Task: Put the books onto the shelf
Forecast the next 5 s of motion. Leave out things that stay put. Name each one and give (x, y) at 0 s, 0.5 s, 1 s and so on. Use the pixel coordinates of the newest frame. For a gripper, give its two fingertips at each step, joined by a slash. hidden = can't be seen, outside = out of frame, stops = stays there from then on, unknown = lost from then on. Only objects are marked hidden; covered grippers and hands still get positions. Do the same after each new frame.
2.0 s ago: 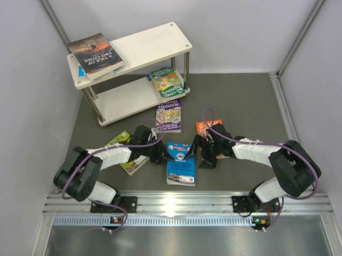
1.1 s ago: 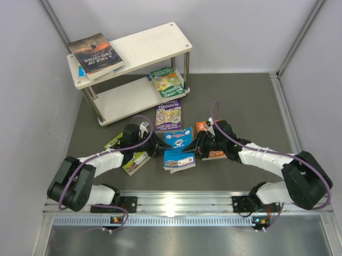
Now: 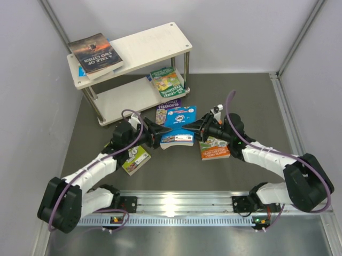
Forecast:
blue book: (178, 127) (178, 124) (176, 116) (172, 96) (170, 90) (166, 86) (163, 81) (163, 78) (165, 76) (168, 78) (170, 81)
robot's left gripper: (170, 138)/(172, 130) (171, 130)/(172, 127) (167, 122)/(169, 120) (163, 103)/(165, 100) (165, 97)/(166, 95) (161, 92)/(162, 89) (155, 87)/(156, 84) (158, 83)/(159, 80) (159, 84)/(160, 81) (163, 88)/(165, 82) (163, 94)/(169, 83)
robot's right gripper: (183, 126)/(183, 129) (183, 127)/(184, 129) (177, 113)/(179, 125) (171, 89)/(175, 101) (173, 78)/(176, 91) (172, 77)/(175, 90) (174, 86)/(176, 99) (176, 90)/(178, 102) (179, 94)/(181, 105) (181, 98)/(183, 110) (183, 101)/(185, 113)

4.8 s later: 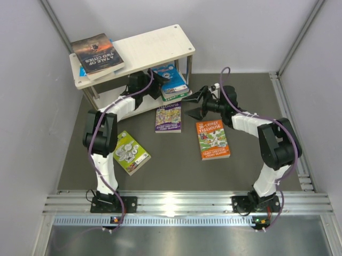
purple book: (168, 115) (168, 115) (168, 115) (168, 115) (168, 116) (171, 126) (169, 132) (147, 121) (127, 113) (119, 112) (118, 112)
robot's left gripper: (165, 91)/(170, 81) (150, 103)/(159, 93) (139, 124)/(150, 116) (147, 134)/(158, 128) (153, 125)/(163, 120) (158, 137)/(169, 132) (150, 138)/(161, 132) (123, 130)/(136, 123) (104, 147)/(116, 138) (102, 154)/(114, 145) (108, 155)/(121, 147)
robot's right gripper: (183, 100)/(184, 112) (184, 103)/(186, 114) (184, 115)/(189, 125) (183, 119)/(191, 128) (173, 119)/(180, 126) (178, 134)/(179, 135) (184, 141)/(185, 142) (158, 128)/(159, 129) (133, 120)/(135, 120) (124, 118)/(126, 119) (122, 111)/(133, 116)

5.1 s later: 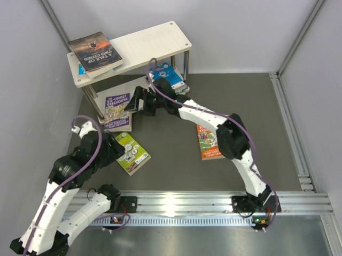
purple book: (118, 113) (118, 113) (118, 111) (118, 105) (118, 100) stops
lime green book: (128, 153) (128, 153) (128, 153) (128, 153) (128, 153) (128, 153) (128, 153) (129, 152) (132, 150) (136, 147) (140, 143)
robot's left gripper: (111, 155)/(123, 148) (126, 150)/(126, 150) (123, 143)/(123, 143) (127, 127)/(127, 127) (130, 115)/(130, 115) (109, 134)/(126, 124) (112, 170)/(126, 158) (118, 175)/(130, 162) (129, 163)/(129, 163) (129, 160)/(130, 160) (139, 144)/(140, 144)
robot's right gripper: (126, 110)/(137, 114) (175, 103)/(186, 107) (188, 115)/(199, 120) (190, 120)/(202, 124) (190, 121)/(202, 125) (181, 127)/(193, 130) (154, 145)/(165, 147) (140, 151)/(151, 153) (138, 148)/(148, 153) (142, 150)/(148, 157) (140, 164)/(146, 171)

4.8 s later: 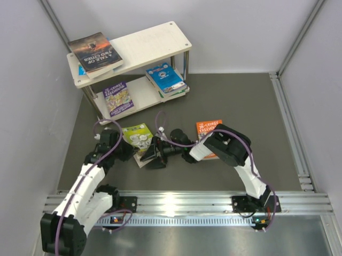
lime green book: (139, 143) (141, 143) (147, 145) (152, 147) (159, 134) (163, 131) (165, 132) (167, 134) (169, 134) (173, 133) (174, 137)
robot's left gripper: (138, 150)/(138, 149) (140, 145)/(140, 145) (143, 145)/(143, 145) (141, 153)/(147, 146) (132, 134)/(145, 122) (150, 121)/(165, 111) (159, 125)/(174, 115) (155, 125)/(167, 111) (152, 121)/(163, 107) (165, 118)/(168, 115) (165, 124)/(170, 121)
robot's right gripper: (140, 160)/(146, 167) (148, 161)/(152, 170) (159, 149)/(161, 160) (155, 150)/(155, 152) (160, 141)/(163, 141) (175, 144)/(178, 143) (183, 143)/(186, 141) (176, 142)/(179, 140) (172, 143)/(175, 141) (175, 143)/(178, 141) (163, 134)/(180, 126)

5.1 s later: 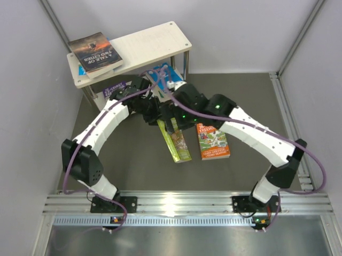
lime green book: (174, 139) (178, 126) (181, 116) (176, 114) (172, 114) (163, 114) (141, 109) (125, 96) (118, 98) stops
robot's left gripper: (164, 124)/(168, 122) (164, 108)/(166, 105) (167, 98)/(168, 95) (163, 96)/(163, 93) (156, 103)/(157, 99) (121, 124)/(137, 112) (94, 135)/(113, 121) (88, 137)/(107, 123) stops
robot's right gripper: (167, 128)/(186, 121) (190, 124)/(202, 129) (186, 125)/(191, 132) (190, 131)/(191, 133) (187, 128)/(188, 129) (179, 124)/(181, 126) (148, 114)/(150, 115) (130, 100)/(133, 102) (124, 108)/(126, 110) (124, 108)/(126, 110) (127, 110)/(135, 118)

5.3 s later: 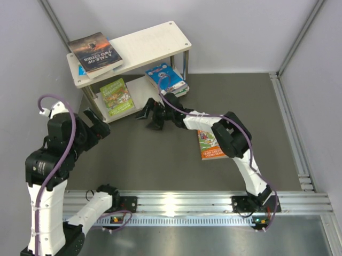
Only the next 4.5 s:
orange book: (213, 140) (213, 140) (213, 140) (213, 140) (212, 139) (208, 132) (204, 126) (194, 125) (180, 121) (171, 118)
robot's left gripper: (88, 139)/(107, 125) (101, 146)/(118, 133) (135, 143)/(152, 134) (176, 148)/(193, 144) (197, 146)/(212, 141) (197, 146)/(210, 139) (181, 135)/(191, 125) (187, 125)/(189, 123) (173, 123)/(176, 120) (165, 118)/(168, 115)
robot's right gripper: (135, 119)/(146, 127) (148, 118)/(158, 122) (216, 122)/(231, 129) (225, 140)/(240, 148) (213, 137)/(224, 145) (215, 139)/(217, 141) (211, 125)/(212, 127) (198, 126)/(199, 128) (203, 131)/(217, 139) (197, 122)/(197, 135)

